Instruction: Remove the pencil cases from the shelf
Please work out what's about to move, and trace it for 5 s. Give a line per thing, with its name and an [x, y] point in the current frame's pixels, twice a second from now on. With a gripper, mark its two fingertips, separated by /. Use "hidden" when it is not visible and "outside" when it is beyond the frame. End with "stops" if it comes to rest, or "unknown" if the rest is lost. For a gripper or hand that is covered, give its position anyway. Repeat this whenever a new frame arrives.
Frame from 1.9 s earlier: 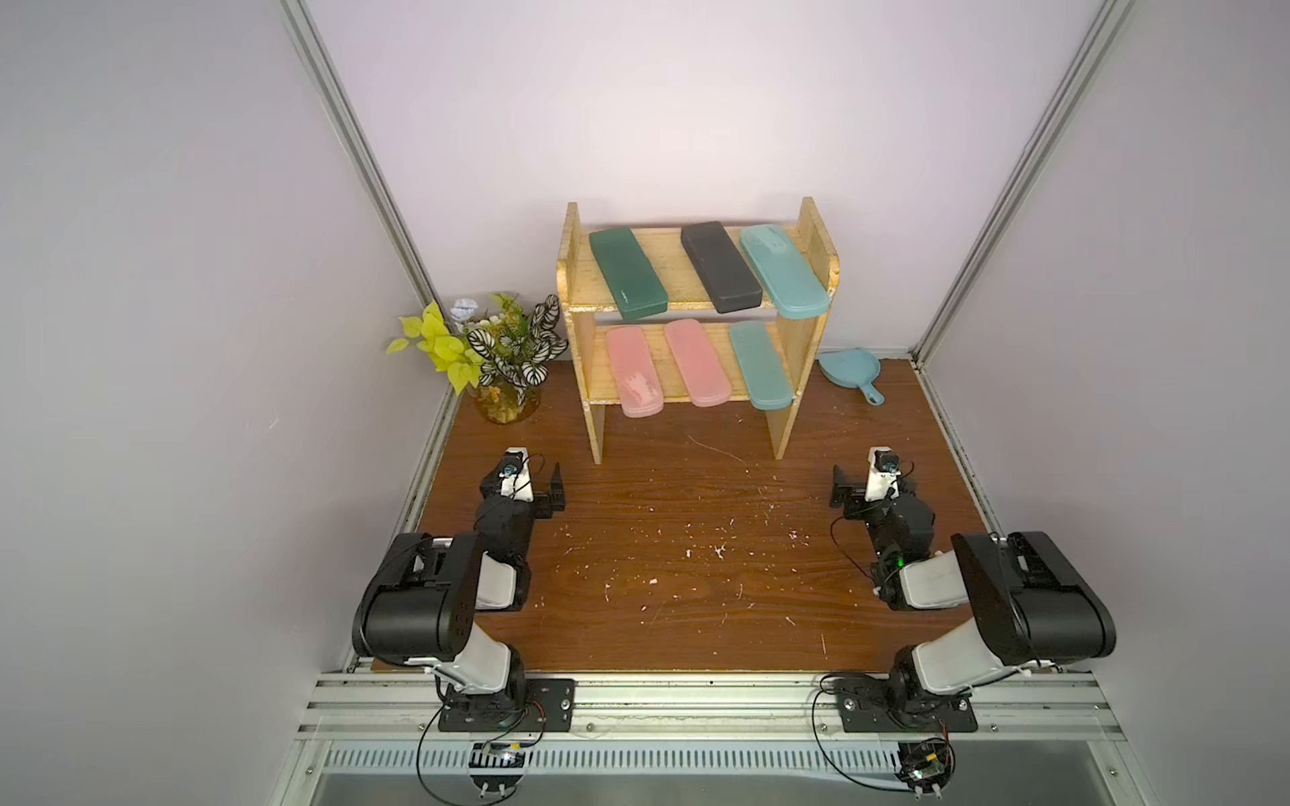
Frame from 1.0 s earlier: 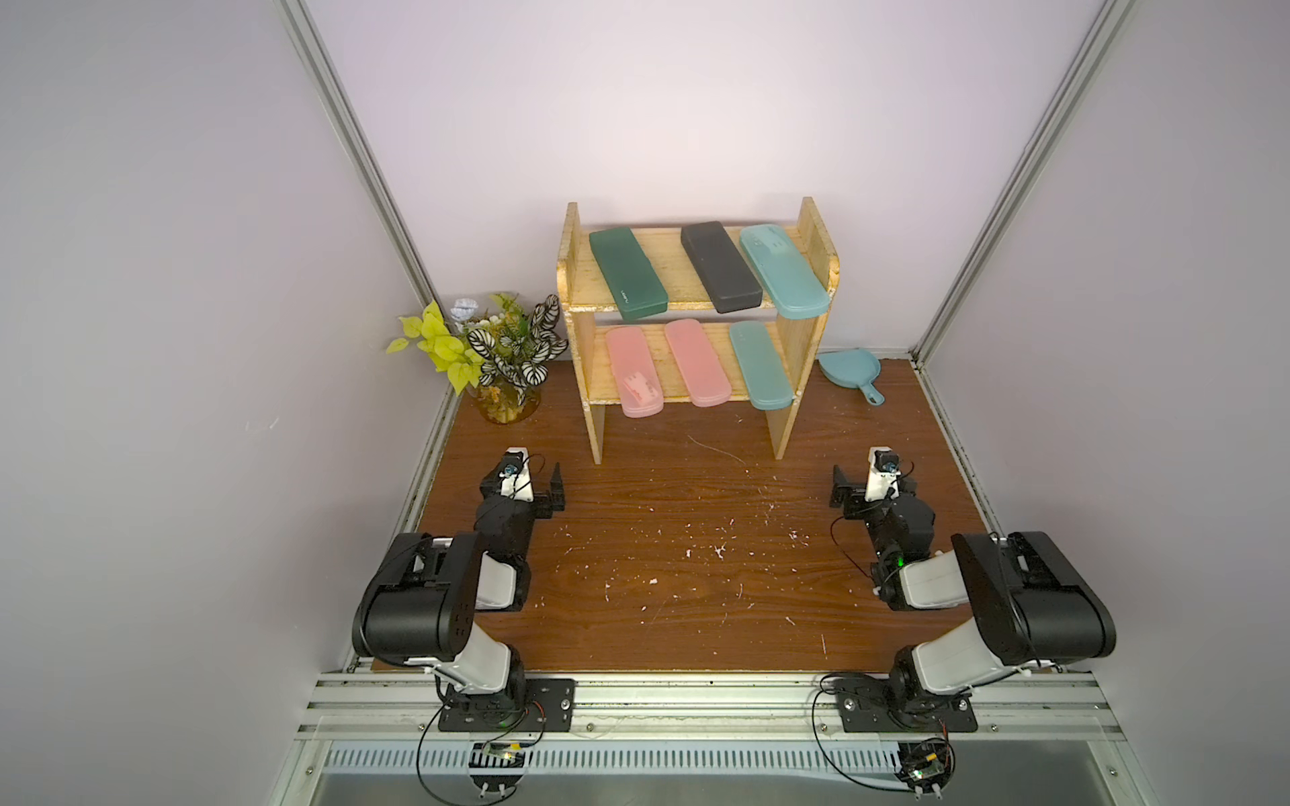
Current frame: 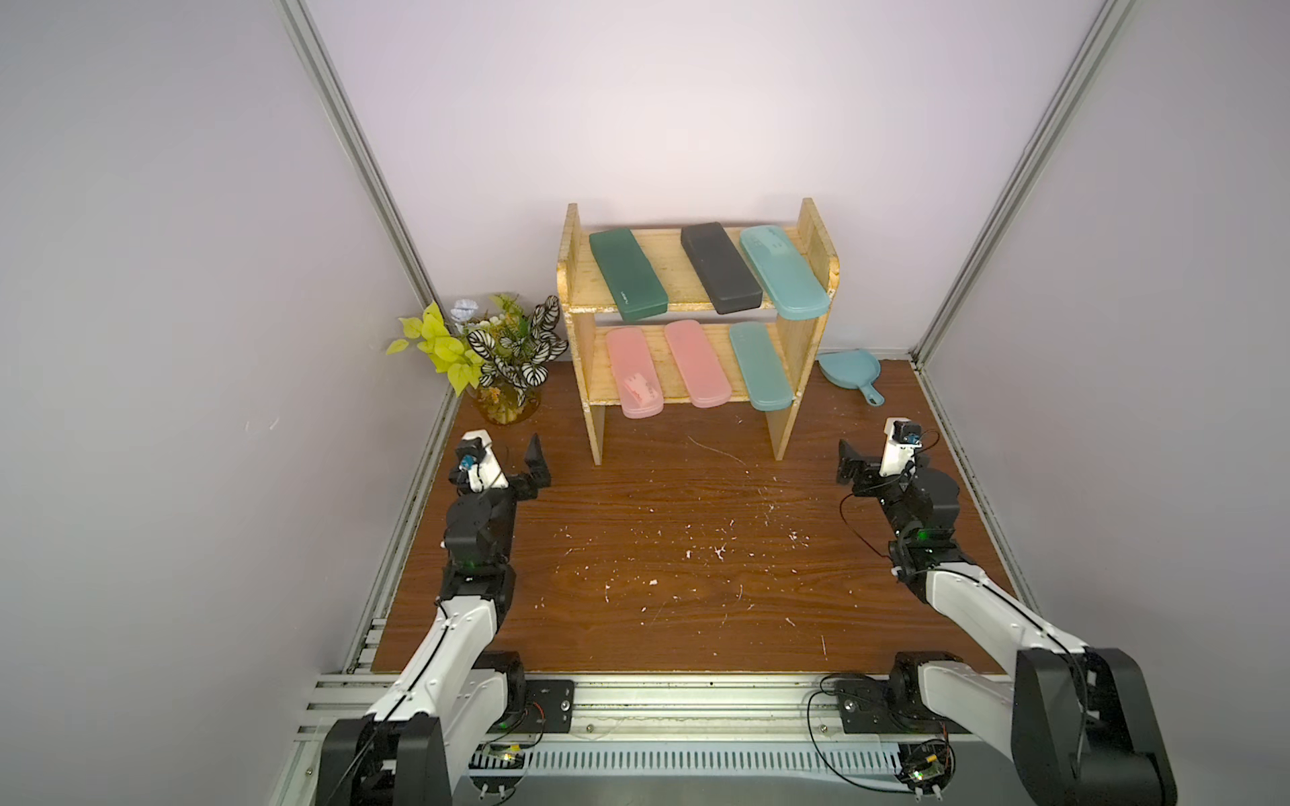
dark green pencil case: [627, 272] [627, 272] [627, 272] [627, 272] [627, 272] [627, 272] [627, 272] [628, 268] [629, 271] [646, 287] [679, 323]
robot's left gripper: [481, 443]/[535, 435] [509, 416]/[548, 399] [569, 382]/[583, 352] [622, 356]/[626, 315] [624, 332]/[626, 295] [629, 319]/[630, 293] [631, 308]/[631, 287] [632, 308]/[633, 297] [630, 310]/[631, 302] [635, 335]/[636, 328] [652, 379]/[654, 375]
robot's right gripper: [840, 440]/[892, 440] [851, 423]/[898, 434] [819, 430]/[851, 446] [801, 425]/[829, 441] [794, 419]/[819, 433] [795, 416]/[818, 429] [797, 420]/[818, 433] [800, 422]/[821, 435] [802, 422]/[823, 434] [798, 417]/[810, 422] [796, 398]/[798, 399]

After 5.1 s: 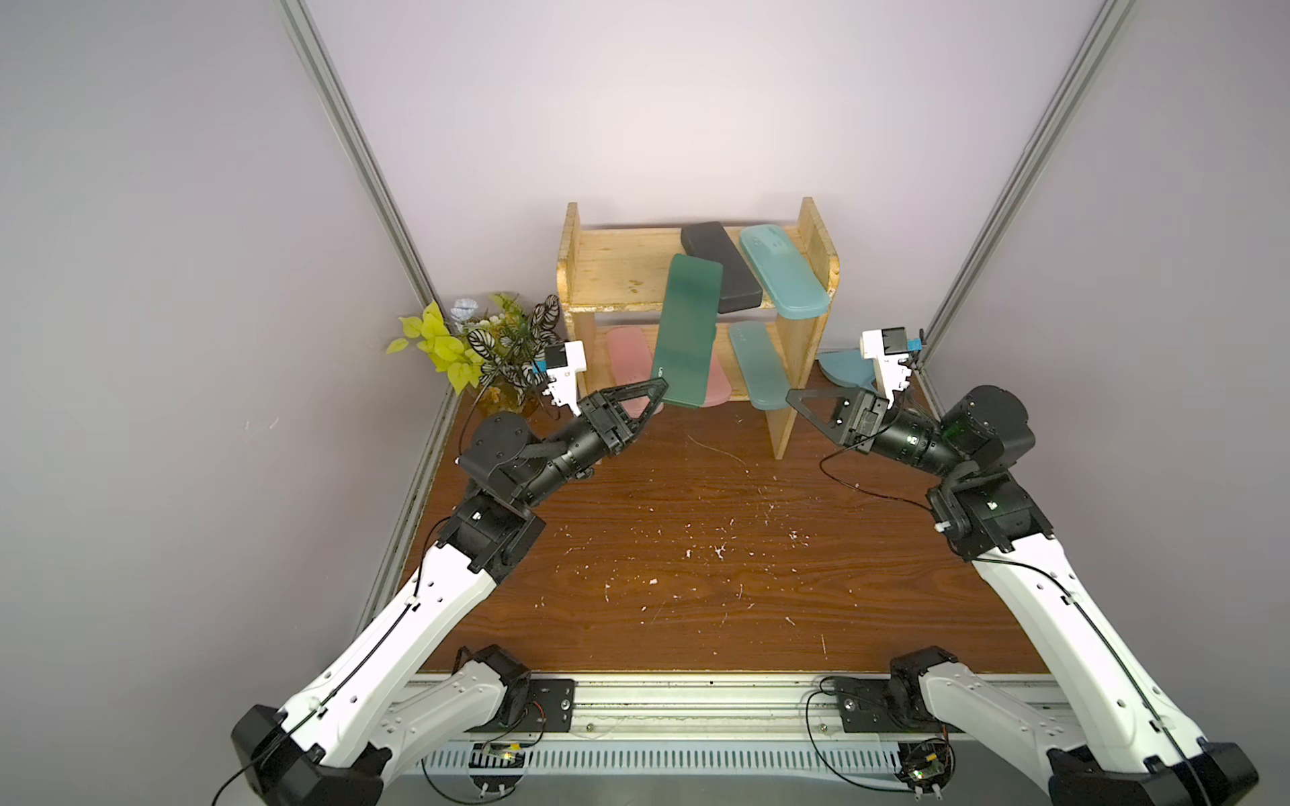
dark green pencil case: [685, 330] [744, 379] [751, 387] [760, 401] [762, 413] [754, 482] [721, 539] [671, 546] [616, 542] [591, 540] [593, 544]
robot's left gripper: [664, 388]/[666, 385] [707, 435]/[709, 433] [712, 444]/[713, 443] [718, 455]/[719, 454] [720, 466]/[722, 465] [645, 483]/[665, 467] [579, 497]/[614, 471] [558, 499]/[597, 470] [540, 500]/[578, 470] stops
robot's right gripper: [791, 394]/[790, 394] [779, 387]/[772, 388] [771, 395]/[766, 402] [770, 403]/[765, 408] [773, 413]/[769, 416] [761, 478]/[762, 481] [725, 535]/[731, 537] [669, 546]/[678, 548] [608, 533]/[616, 536] [593, 533]/[602, 538] [593, 531]/[612, 542]

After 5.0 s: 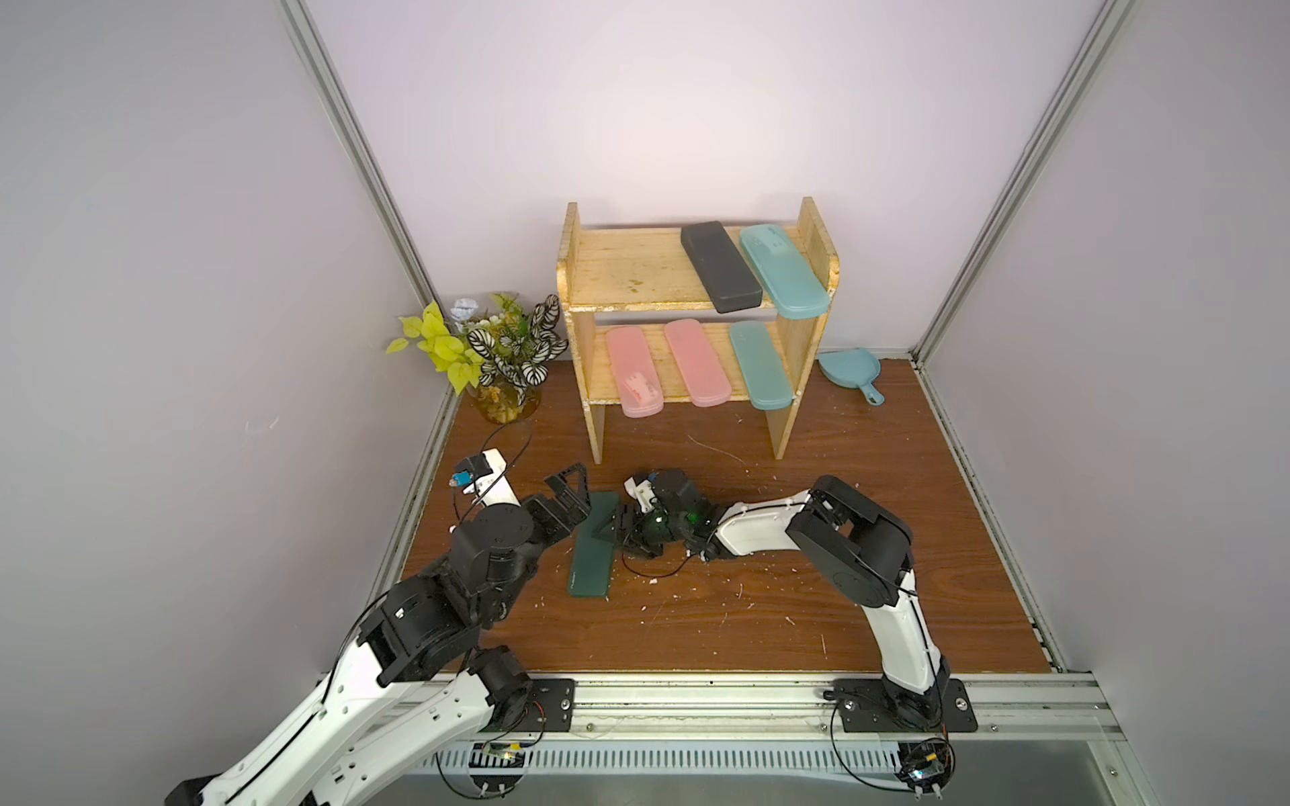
robot's left gripper: [541, 495]/[584, 467] [611, 436]/[653, 412] [675, 358]/[700, 321] [711, 328]/[729, 291] [720, 309]/[730, 282] [725, 304]/[732, 286] [723, 302]/[728, 290] [704, 309]/[711, 287] [705, 309]/[713, 285] [712, 304]/[716, 294] [701, 329]/[703, 321]
robot's right gripper: [593, 531]/[612, 542] [631, 501]/[660, 513] [688, 470]/[716, 476] [731, 457]/[759, 459] [753, 458]/[782, 461] [757, 456]/[786, 460] [758, 455]/[787, 459] [759, 455]/[788, 459] [759, 455]/[788, 459] [760, 455]/[789, 459] [760, 434]/[784, 434]

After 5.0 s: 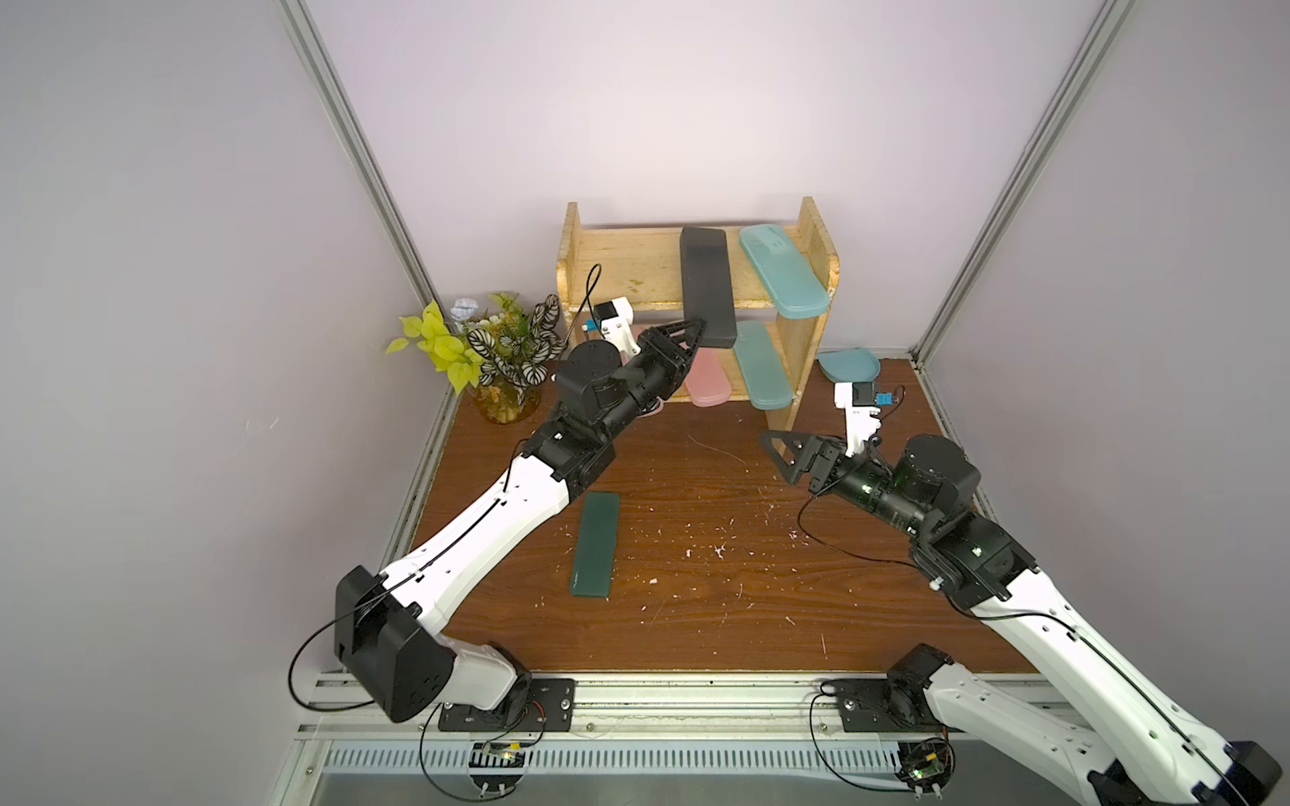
black pencil case: [707, 286] [695, 334] [696, 370] [717, 390] [722, 397] [724, 417] [714, 499] [698, 546] [660, 544] [640, 546] [633, 546]
robot's left gripper: [701, 329]/[703, 321] [675, 390]/[677, 386] [682, 426]/[683, 422] [691, 440]/[693, 437] [697, 446]/[699, 443] [690, 458]/[699, 443] [605, 486]/[626, 458] [584, 497]/[611, 465] [577, 497]/[601, 464] [570, 498]/[593, 464] [568, 497]/[591, 464]
robot's right gripper: [760, 434]/[784, 434] [743, 415]/[748, 414] [734, 394]/[732, 399] [732, 391]/[729, 397] [730, 394]/[727, 400] [729, 409]/[727, 414] [716, 505]/[720, 508] [700, 546]/[706, 549] [658, 541]/[665, 545] [641, 544]/[648, 549] [633, 542]/[642, 550]

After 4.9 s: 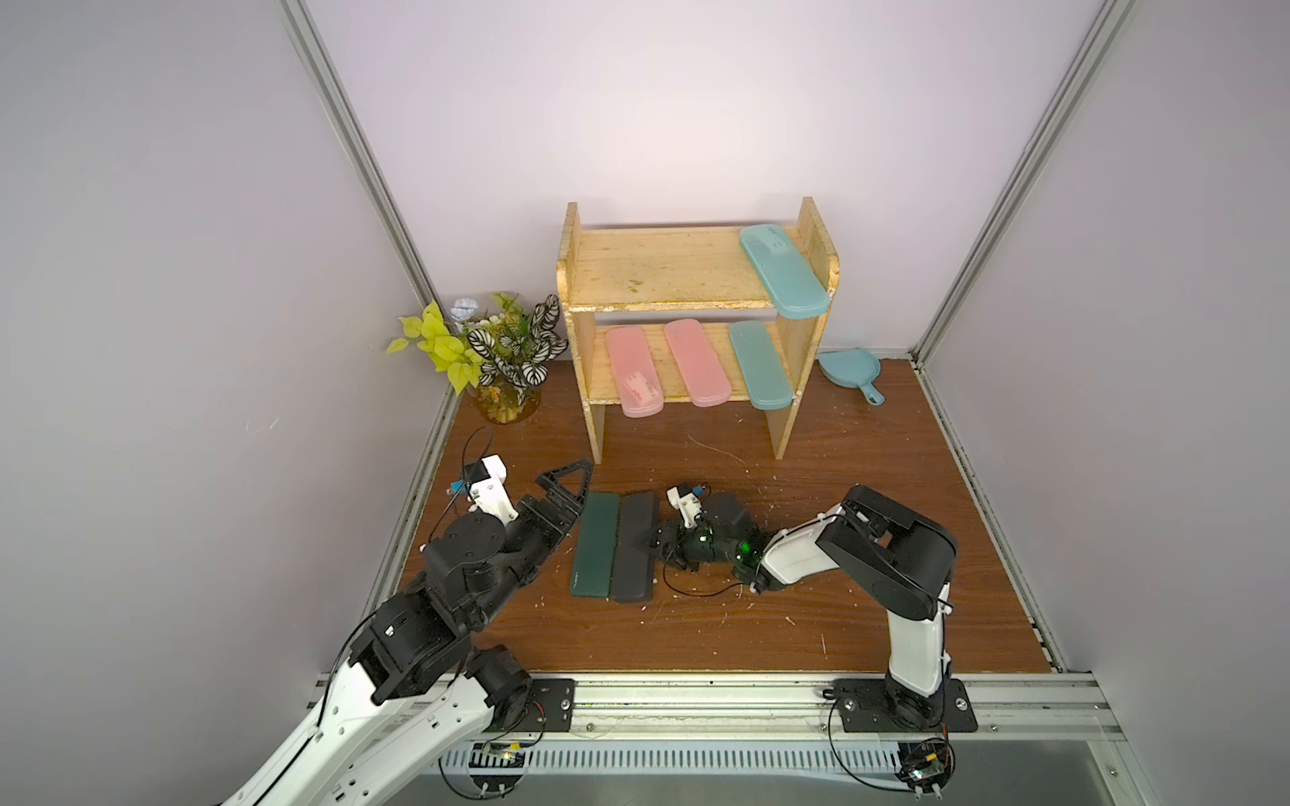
light blue pencil case: [784, 270] [784, 270] [784, 270] [784, 270] [784, 270] [784, 270] [784, 270] [784, 270] [785, 262] [772, 268] [725, 304]
robot's left gripper: [569, 497]/[591, 464] [574, 494]/[599, 461] [620, 445]/[646, 411] [688, 371]/[708, 334] [745, 323]/[759, 286] [778, 312]/[791, 285] [788, 310]/[799, 288] [793, 306]/[799, 293] [796, 303]/[799, 297] [784, 307]/[787, 302] [730, 356]/[732, 352]
robot's right gripper: [634, 543]/[642, 549] [635, 537]/[652, 550] [672, 506]/[694, 519] [735, 481]/[765, 491] [776, 470]/[809, 476] [801, 467]/[834, 474] [812, 468]/[845, 476] [819, 471]/[852, 479] [823, 473]/[856, 482] [812, 453]/[845, 461] [783, 423]/[802, 428]

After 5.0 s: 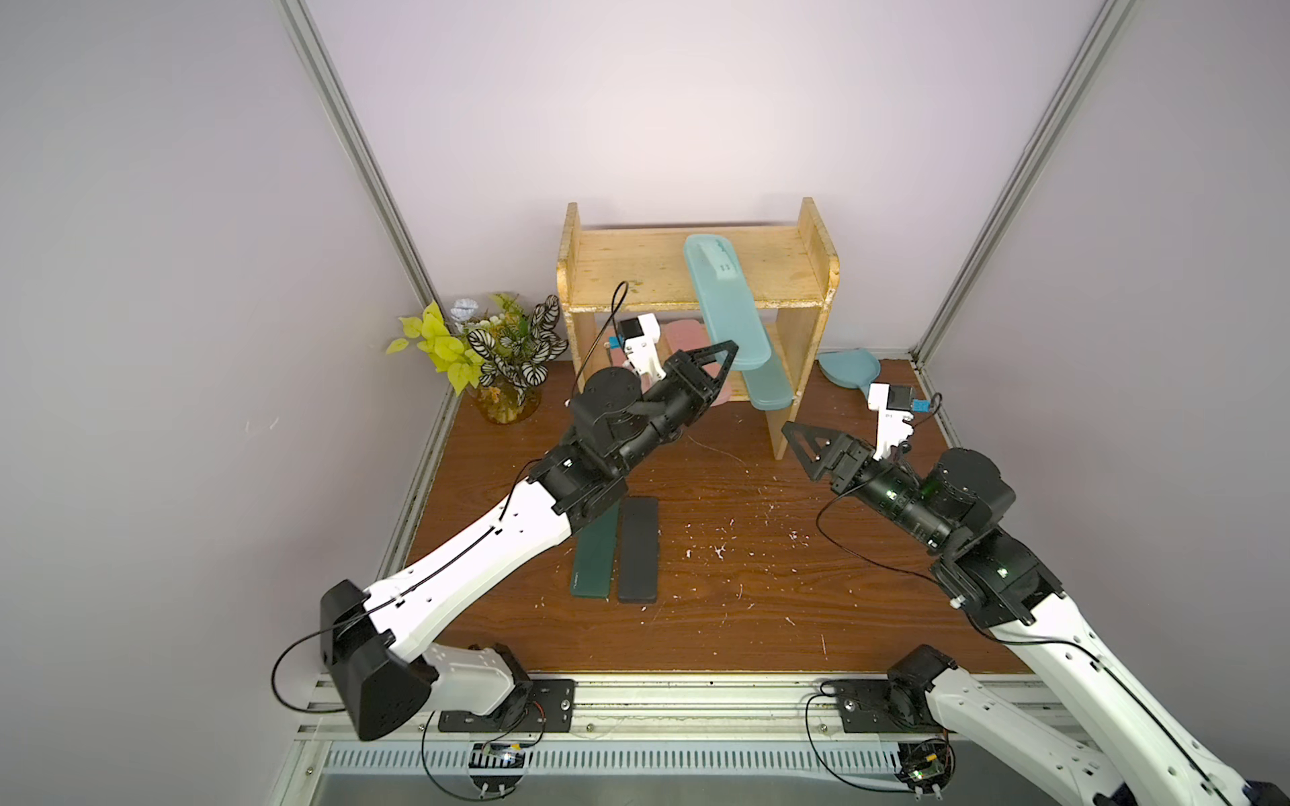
light blue pencil case: [728, 300] [691, 351] [704, 379] [714, 396] [720, 397] [730, 439] [730, 490] [730, 540] [712, 544] [693, 550] [685, 551]
robot's left gripper: [734, 351]/[736, 347] [687, 411]/[688, 409] [692, 444]/[693, 441] [701, 454]/[702, 452] [705, 462]/[708, 456] [673, 472]/[688, 450] [623, 481]/[643, 453] [622, 485]/[644, 455] [625, 488]/[648, 457] [614, 489]/[634, 457] [608, 493]/[626, 459]
robot's right gripper: [785, 425]/[806, 430] [769, 401]/[769, 407] [747, 393]/[742, 403] [730, 405]/[726, 412] [733, 409]/[729, 414] [740, 452]/[740, 455] [734, 535]/[738, 537] [734, 549]/[739, 552] [714, 551]/[719, 554] [697, 556]/[702, 560] [687, 556]/[691, 560]

